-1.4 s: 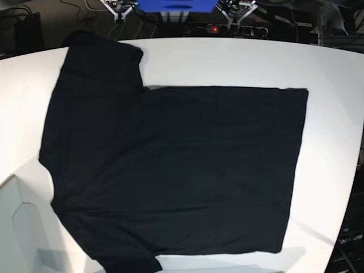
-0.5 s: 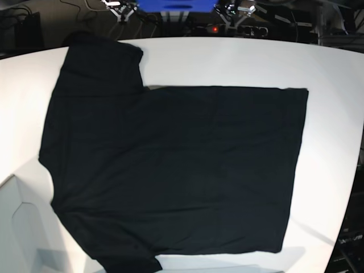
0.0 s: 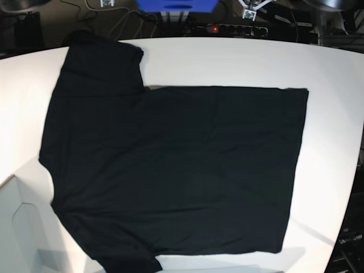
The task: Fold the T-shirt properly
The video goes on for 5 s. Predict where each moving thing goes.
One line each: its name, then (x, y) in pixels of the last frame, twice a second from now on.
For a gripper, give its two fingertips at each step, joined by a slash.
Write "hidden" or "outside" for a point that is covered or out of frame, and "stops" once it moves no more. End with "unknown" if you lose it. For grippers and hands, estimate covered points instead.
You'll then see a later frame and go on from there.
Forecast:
robot's left gripper: (245, 2)/(245, 2) (267, 34)/(265, 33) (320, 66)/(305, 70) (323, 85)/(308, 94) (310, 89)/(296, 97) (309, 93)/(303, 96) (306, 96)/(305, 96) (304, 95)/(303, 96) (304, 95)/(303, 95) (304, 95)/(304, 95) (315, 107)/(315, 108)
robot's right gripper: outside (93, 13)/(92, 13) (92, 53)/(78, 54) (92, 67)/(76, 67) (92, 66)/(77, 67) (80, 67)/(65, 67) (71, 73)/(50, 72) (71, 76)/(51, 74) (64, 75)/(59, 74) (52, 86)/(51, 86) (49, 101)/(49, 101)

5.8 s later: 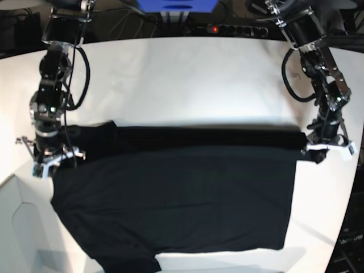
black T-shirt: (166, 191) (167, 192) (167, 192) (167, 192) (167, 192) (167, 192) (168, 194) (169, 196) stops
robot's left gripper: (320, 161)/(319, 161) (307, 182)/(306, 182) (304, 178)/(304, 179) (303, 174)/(303, 174) (303, 174)/(303, 174) (303, 174)/(303, 174) (304, 175)/(304, 176) (307, 184)/(306, 184) (318, 189)/(318, 189) (318, 189)/(317, 189) (318, 178)/(308, 188)
robot's right gripper: (53, 176)/(52, 175) (51, 200)/(50, 200) (70, 186)/(57, 184) (81, 185)/(65, 184) (76, 177)/(74, 177) (72, 188)/(71, 188) (71, 204)/(70, 204) (75, 209)/(74, 209) (74, 209)/(74, 209) (75, 214)/(74, 214) (83, 213)/(66, 212)

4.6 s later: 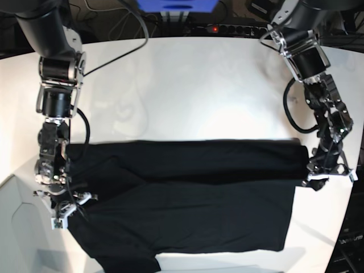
black T-shirt: (169, 198) (169, 198) (169, 198) (168, 198) (167, 198) (167, 197) (166, 195) (166, 193) (163, 184) (160, 169) (156, 155)
robot's left gripper: (318, 189)/(317, 189) (320, 178)/(309, 189) (307, 141)/(296, 152) (305, 147)/(299, 154) (299, 149)/(298, 150) (298, 149)/(298, 149) (302, 127)/(301, 128) (316, 147)/(315, 148) (318, 172)/(317, 173) (308, 137)/(307, 137) (297, 102)/(296, 103)
robot's right gripper: (75, 213)/(74, 213) (81, 213)/(63, 212) (71, 178)/(54, 177) (48, 170)/(31, 168) (57, 156)/(42, 153) (48, 147)/(46, 147) (43, 124)/(40, 124) (33, 155)/(31, 155) (36, 193)/(34, 193) (35, 137)/(32, 137) (33, 100)/(30, 101)

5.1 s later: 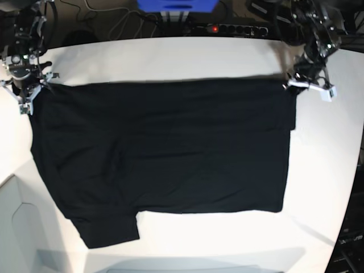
black T-shirt: (157, 152) (159, 129) (159, 122) stops
robot's left gripper: (296, 94)/(295, 94) (306, 71)/(305, 72) (307, 64)/(306, 65) (314, 59)/(302, 66) (339, 94)/(325, 105) (323, 149)/(308, 159) (303, 182)/(287, 191) (288, 181)/(272, 189) (295, 178)/(279, 186) (290, 181)/(281, 184) (283, 184)/(282, 184)
robot's right gripper: (33, 98)/(31, 98) (30, 81)/(28, 81) (34, 69)/(31, 69) (39, 66)/(26, 67) (33, 105)/(15, 105) (53, 182)/(36, 180) (71, 184)/(55, 183) (73, 183)/(66, 183) (72, 183)/(70, 183) stops

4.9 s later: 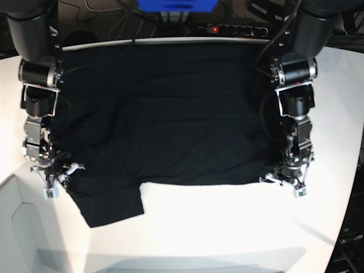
black T-shirt: (159, 121) (160, 117) (160, 112) (160, 99) (160, 93) (160, 90) (159, 87) (159, 85) (157, 85) stops
robot's left gripper: (283, 183)/(282, 183) (287, 179)/(286, 180) (296, 170)/(295, 171) (300, 136)/(300, 136) (299, 123)/(298, 123) (307, 125)/(306, 126) (303, 112)/(302, 112) (296, 114)/(295, 114) (282, 116)/(281, 116) (286, 129)/(285, 130) (283, 117)/(271, 122)
robot's right gripper: (72, 183)/(70, 183) (64, 186)/(63, 186) (53, 167)/(51, 168) (45, 146)/(43, 146) (44, 129)/(42, 130) (39, 117)/(37, 117) (48, 96)/(46, 97) (49, 96)/(47, 96) (38, 109)/(36, 110) (40, 95)/(38, 95) (36, 101)/(22, 103)

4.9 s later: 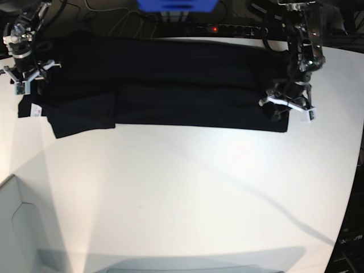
robot's left gripper: (281, 119)/(274, 121) (292, 120)/(279, 125) (286, 113)/(274, 119) (286, 112)/(274, 118) (286, 112)/(275, 118) (287, 113)/(275, 118) (295, 115)/(282, 120) (293, 109)/(281, 114) (294, 112)/(281, 117) (292, 101)/(279, 105) (292, 110)/(279, 114)
robot's right gripper: (44, 94)/(33, 95) (40, 127)/(25, 129) (66, 132)/(50, 134) (65, 137)/(63, 137) (47, 128)/(45, 128) (50, 88)/(49, 89) (48, 78)/(46, 79) (39, 80)/(24, 79) (42, 83)/(26, 81) (61, 77)/(47, 75) (61, 79)/(47, 77)

